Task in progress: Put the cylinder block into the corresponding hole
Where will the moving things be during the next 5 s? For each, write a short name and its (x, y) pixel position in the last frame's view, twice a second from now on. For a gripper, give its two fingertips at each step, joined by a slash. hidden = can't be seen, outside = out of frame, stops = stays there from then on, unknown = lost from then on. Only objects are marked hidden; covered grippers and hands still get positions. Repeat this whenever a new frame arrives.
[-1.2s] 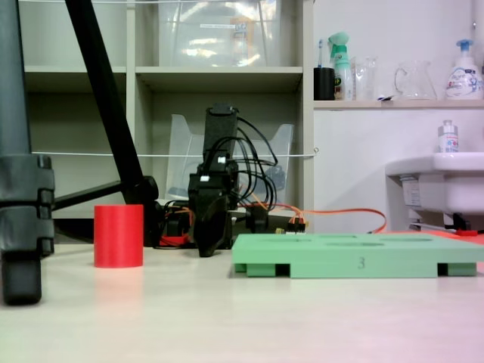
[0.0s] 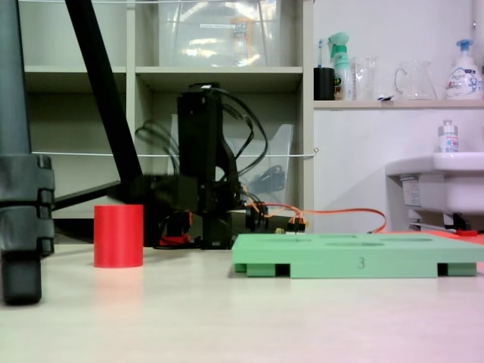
red cylinder block: (119, 236) (123, 231) (130, 225) (163, 202) (308, 191) (374, 202) (379, 196) (377, 191) (393, 205) (406, 217) (406, 226)
gripper: (113, 195)/(154, 193) (92, 220)/(136, 217) (84, 212)/(123, 209) (125, 170)/(169, 167) (312, 142)/(348, 143) (389, 194)/(415, 194) (332, 142)/(358, 144) (341, 141)/(367, 143) (396, 193)/(419, 193) (409, 201)/(430, 200) (392, 215)/(414, 213)

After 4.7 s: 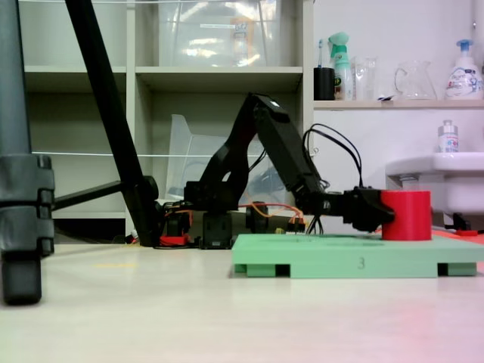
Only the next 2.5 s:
red cylinder block: (406, 222) (405, 228) (405, 234) stops
gripper: (407, 205)/(428, 204) (376, 213)/(400, 211) (318, 101)/(347, 117) (203, 151)/(208, 183) (192, 214)/(196, 240) (213, 235)/(216, 257)

